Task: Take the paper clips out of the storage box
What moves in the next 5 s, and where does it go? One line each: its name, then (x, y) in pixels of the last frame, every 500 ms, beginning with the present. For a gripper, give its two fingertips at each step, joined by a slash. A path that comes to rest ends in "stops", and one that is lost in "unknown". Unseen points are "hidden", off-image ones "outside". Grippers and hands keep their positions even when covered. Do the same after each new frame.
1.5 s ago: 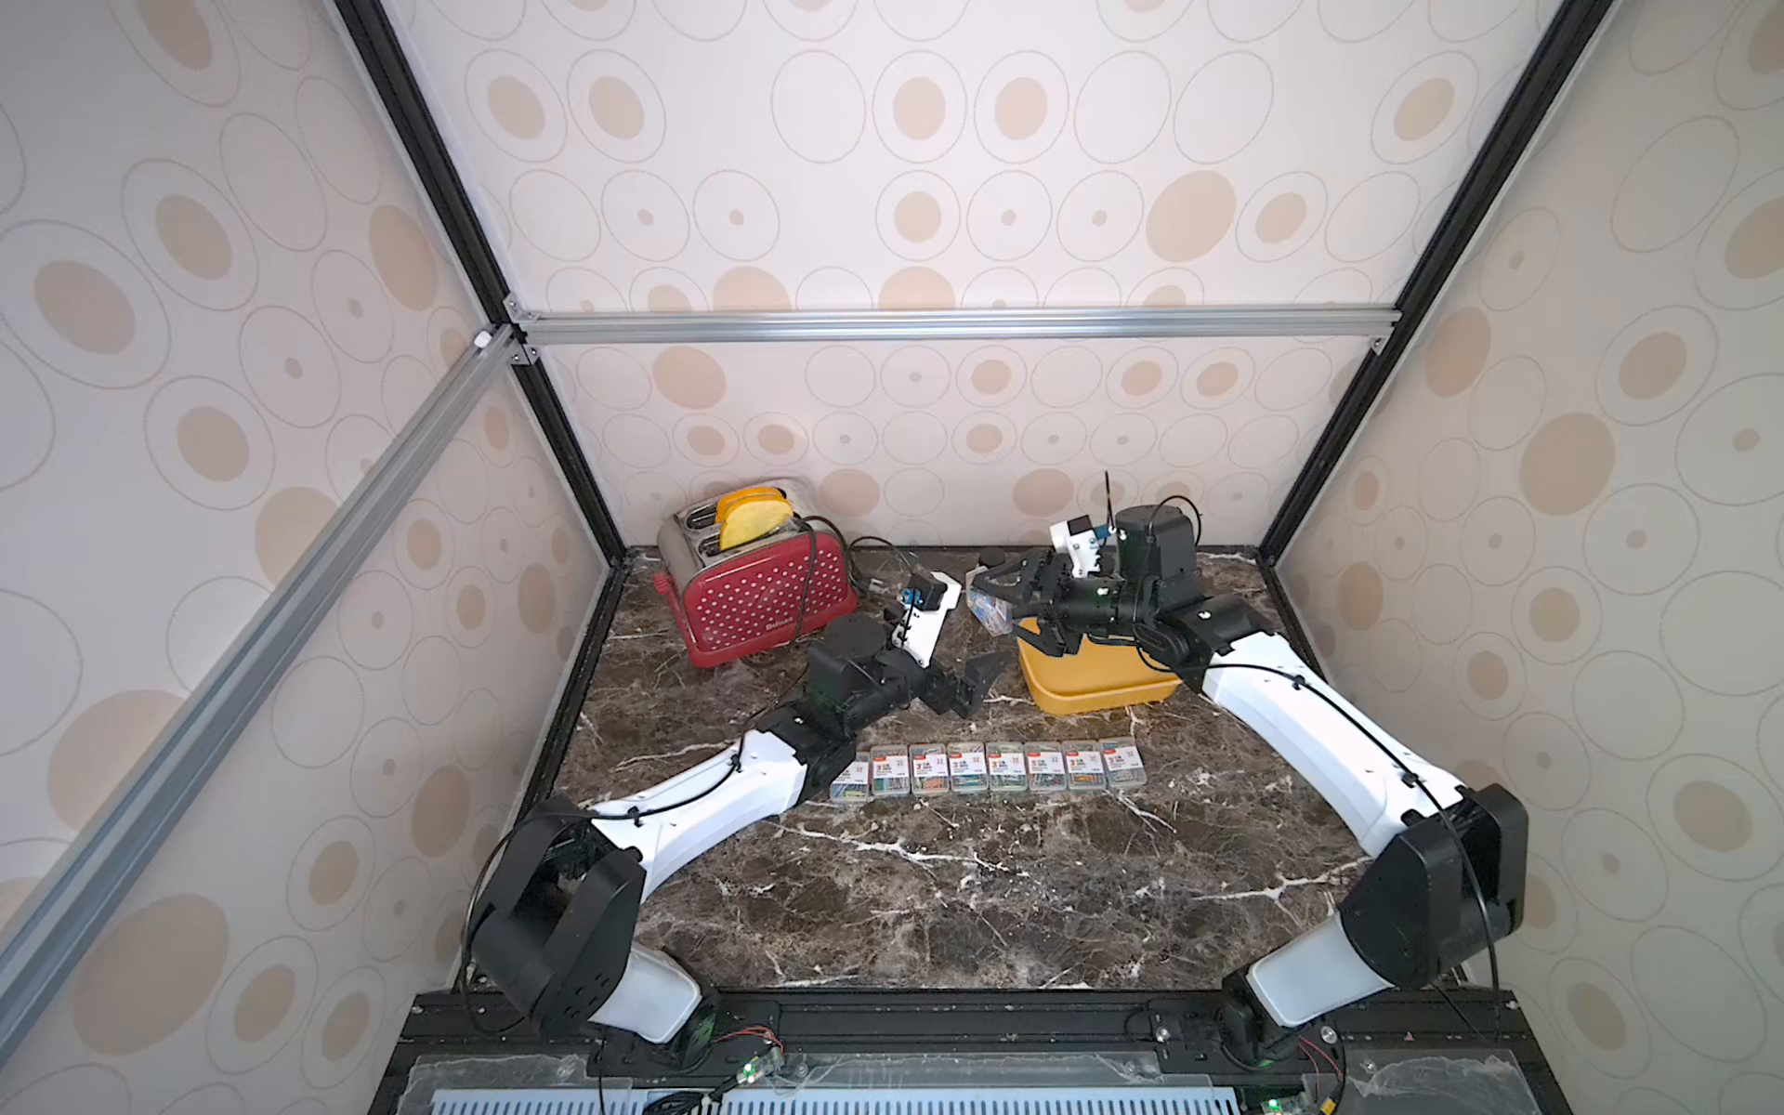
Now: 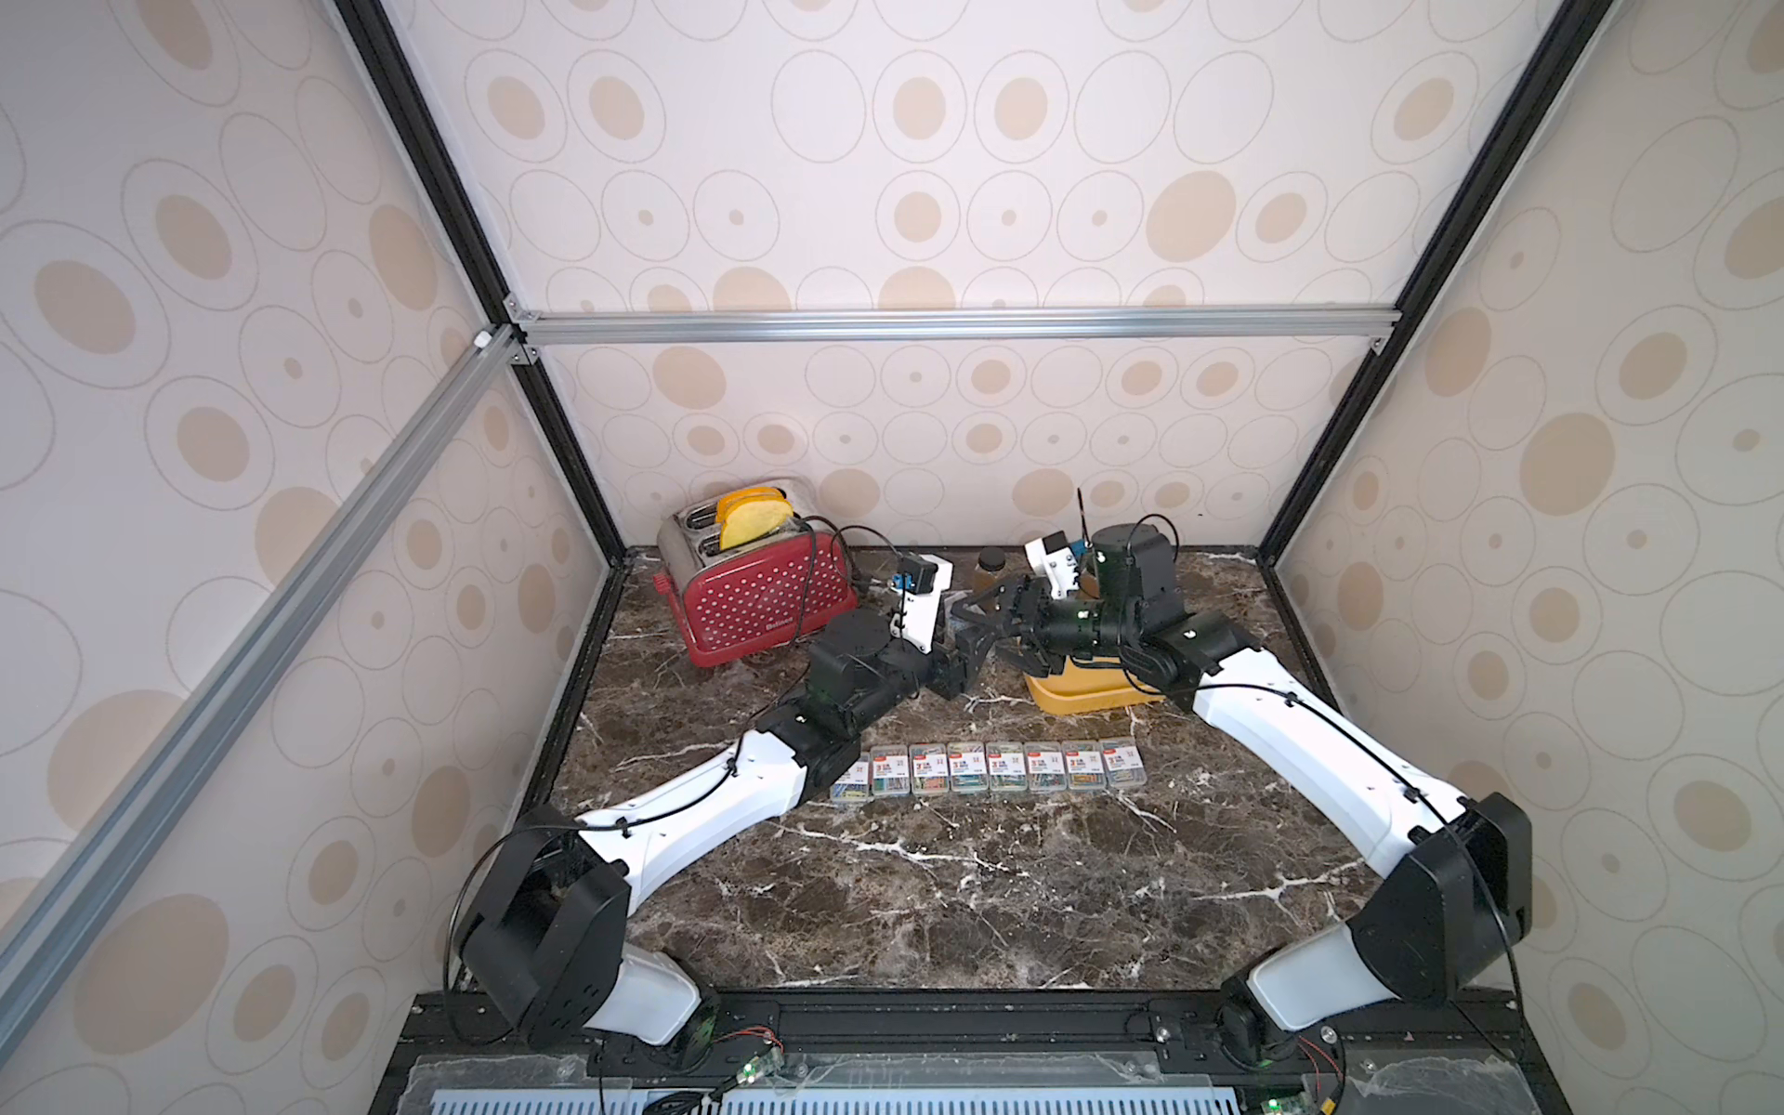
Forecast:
clear plastic box of paper clips: (967, 622) (957, 635) (947, 648) (937, 661) (967, 661) (978, 649) (985, 649) (992, 649) (1003, 657) (1031, 675) (1114, 702)
robot's left gripper: (958, 607)/(995, 624) (966, 614)/(980, 620) (939, 638)/(951, 643) (939, 665)/(951, 670) (966, 665)/(976, 663) (979, 659)/(988, 656) (994, 671)/(1004, 668) (1001, 664)/(1011, 660) (991, 673)/(1014, 665) (955, 652)/(991, 640) (923, 656)/(967, 649)
robot's right gripper: (958, 608)/(979, 641) (956, 604)/(977, 632) (985, 602)/(1016, 621) (1020, 680)/(1057, 674) (1021, 727)/(1061, 706) (994, 705)/(1037, 676) (980, 689)/(1023, 660) (986, 681)/(1011, 663) (993, 685)/(1019, 668) (1020, 705)/(1049, 690) (1110, 730)/(1143, 731)

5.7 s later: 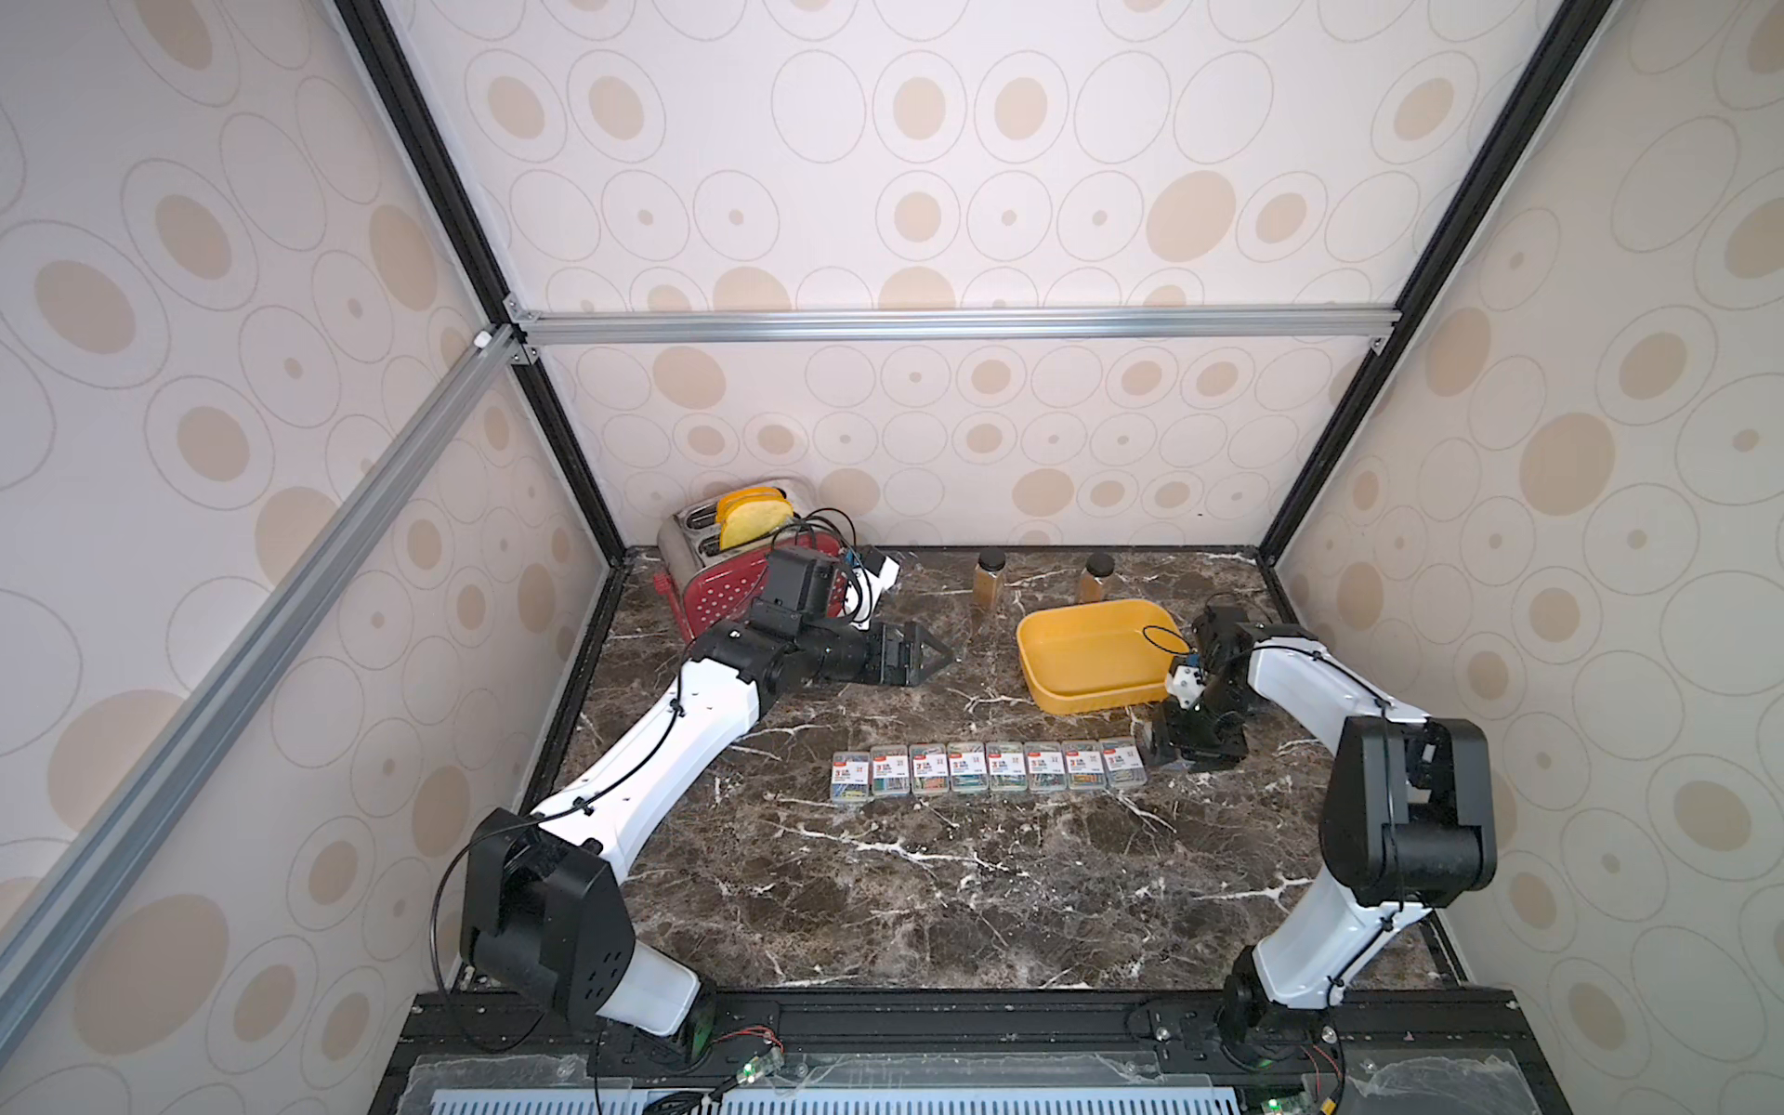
robot's left gripper: (900, 659)/(948, 656) (895, 661)/(943, 660) (895, 664)/(944, 661) (896, 662)/(946, 660) (897, 658)/(946, 656) (896, 658)/(946, 656) (896, 658)/(946, 656) (896, 658)/(946, 656) (882, 655)/(936, 655) (836, 639)/(896, 639) (795, 652)/(859, 650)
robot's right gripper: (1154, 761)/(1188, 769) (1158, 768)/(1192, 775) (1154, 765)/(1198, 774) (1173, 739)/(1212, 749) (1199, 746)/(1235, 758) (1191, 746)/(1223, 757) (1184, 754)/(1214, 764) (1180, 751)/(1215, 762) (1190, 714)/(1257, 733) (1209, 657)/(1282, 680) (1192, 658)/(1264, 675)

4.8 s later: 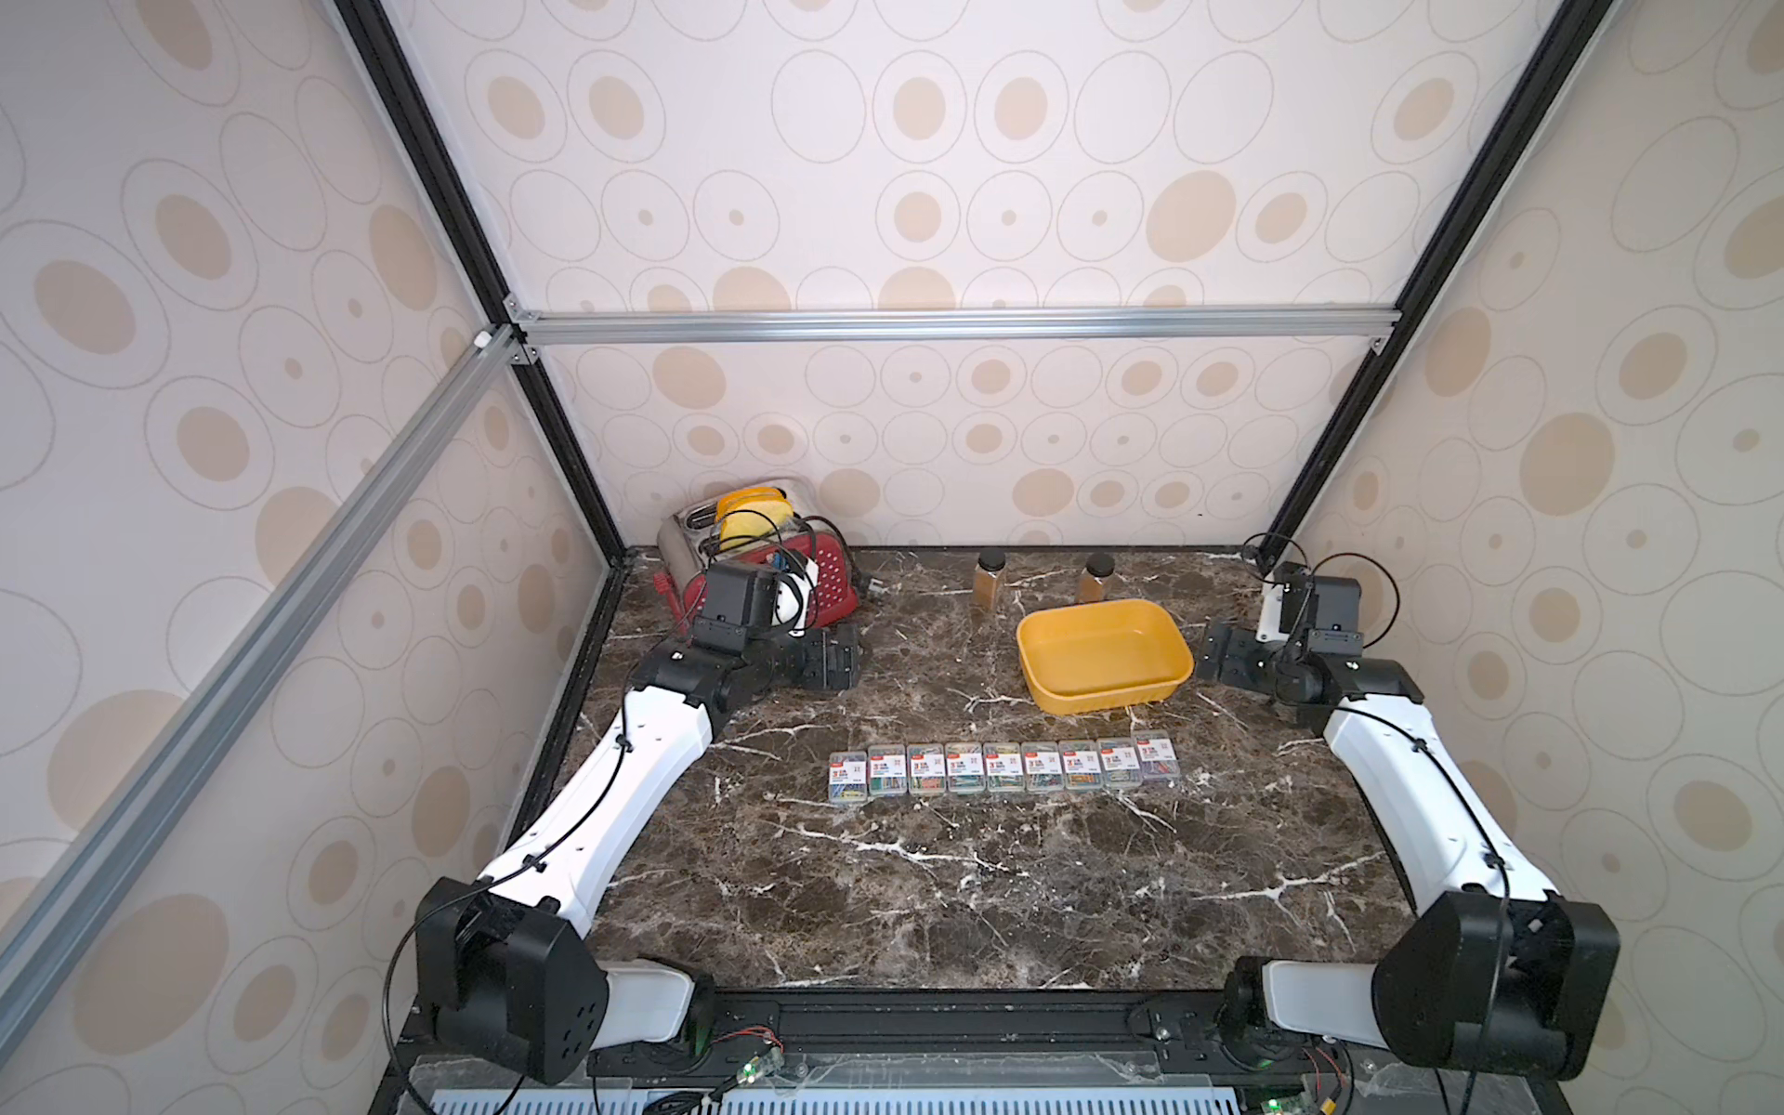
robot's left gripper: (807, 651)/(870, 649) (788, 651)/(852, 649) (777, 661)/(842, 657) (770, 663)/(835, 658) (762, 663)/(827, 657) (733, 658)/(798, 646) (710, 665)/(775, 651) (682, 660)/(749, 646) (657, 680)/(723, 666) (670, 692)/(734, 683) (680, 689)/(743, 684)
robot's right gripper: (1206, 643)/(1278, 665) (1192, 651)/(1264, 666) (1198, 653)/(1268, 672) (1198, 653)/(1269, 672) (1198, 657)/(1269, 676) (1211, 657)/(1282, 676) (1209, 682)/(1281, 695) (1182, 709)/(1251, 714) (1167, 704)/(1234, 702) stops

